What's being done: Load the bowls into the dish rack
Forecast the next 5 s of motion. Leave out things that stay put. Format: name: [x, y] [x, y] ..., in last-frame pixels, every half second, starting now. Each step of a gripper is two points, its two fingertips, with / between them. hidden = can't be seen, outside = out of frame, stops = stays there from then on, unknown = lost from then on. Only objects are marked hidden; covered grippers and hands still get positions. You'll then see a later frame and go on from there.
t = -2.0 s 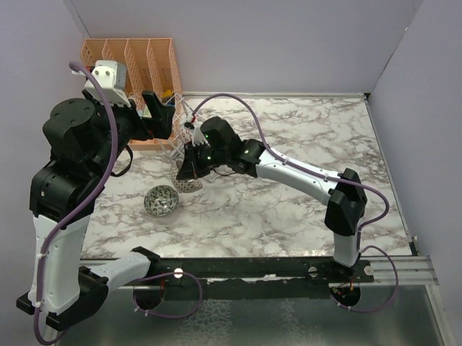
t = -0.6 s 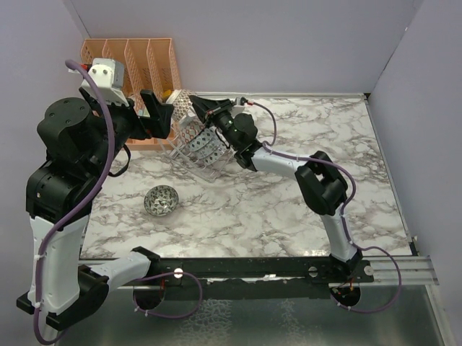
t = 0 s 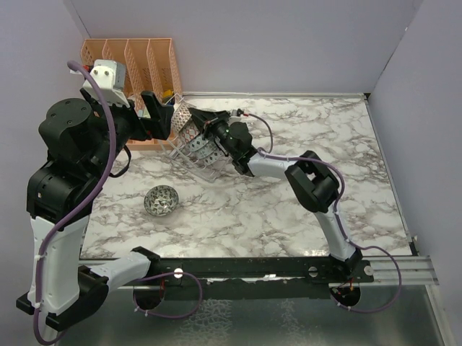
red bowl with dark floral interior: [161, 200] [161, 200] [161, 200] [161, 200] [161, 200] [161, 200] [161, 200] hidden hidden hidden [164, 174]
robot's left gripper: [135, 102]/[172, 106] [135, 102]/[172, 106] [137, 101]/[173, 106] [138, 101]/[174, 106] [133, 98]/[170, 102] [116, 95]/[155, 96] [126, 101]/[164, 101] [125, 102]/[162, 102] [123, 102]/[161, 102] [118, 102]/[156, 102] [108, 96]/[148, 95]
robot's right gripper: [190, 109]/[190, 110] [191, 111]/[189, 117] [193, 113]/[191, 122] [198, 117]/[198, 128] [166, 144]/[182, 149] [152, 219]/[164, 203] [156, 226]/[161, 207] [158, 223]/[161, 212] [161, 219]/[162, 214] [158, 211]/[158, 209] [154, 174]/[155, 173]

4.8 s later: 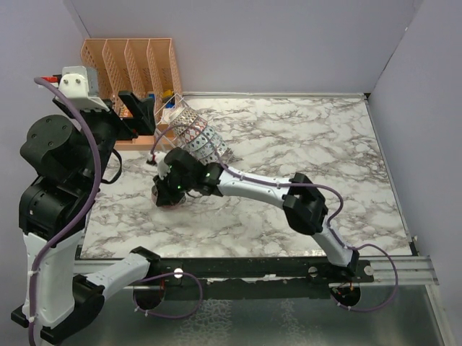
red bowl with dark floral interior: [168, 193] [159, 151] [165, 101] [171, 93] [166, 105] [166, 111] [170, 111] [174, 111] [175, 112] stops
robot's left gripper: [113, 99]/[152, 98] [107, 95]/[147, 94] [102, 90]/[143, 89] [108, 92]/[149, 92] [112, 95]/[152, 96] [110, 95]/[151, 97] [111, 94]/[152, 96] [111, 94]/[152, 96] [112, 94]/[153, 96] [114, 94]/[154, 96] [122, 94]/[160, 95]
robot's right gripper: [158, 204]/[159, 203] [152, 146]/[153, 146] [167, 90]/[167, 91] [178, 82]/[178, 83] [174, 94]/[173, 95] [175, 101]/[175, 102] [179, 99]/[179, 100] [181, 101]/[181, 103] [183, 99]/[181, 107] [189, 105]/[187, 114] [199, 108]/[198, 119]

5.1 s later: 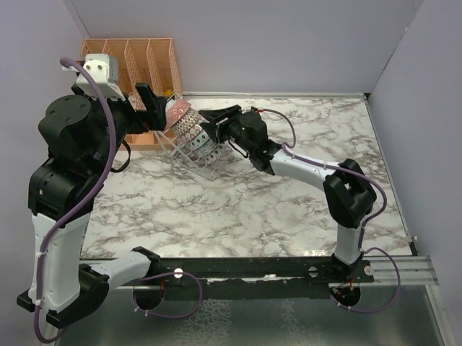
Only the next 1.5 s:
robot's left gripper: [129, 96]/[167, 97] [166, 109]/[197, 110] [160, 115]/[190, 106] [153, 116]/[183, 105]
robot's right gripper: [200, 112]/[201, 123] [223, 122]/[239, 132] [263, 132]/[293, 136] [274, 135]/[304, 136]

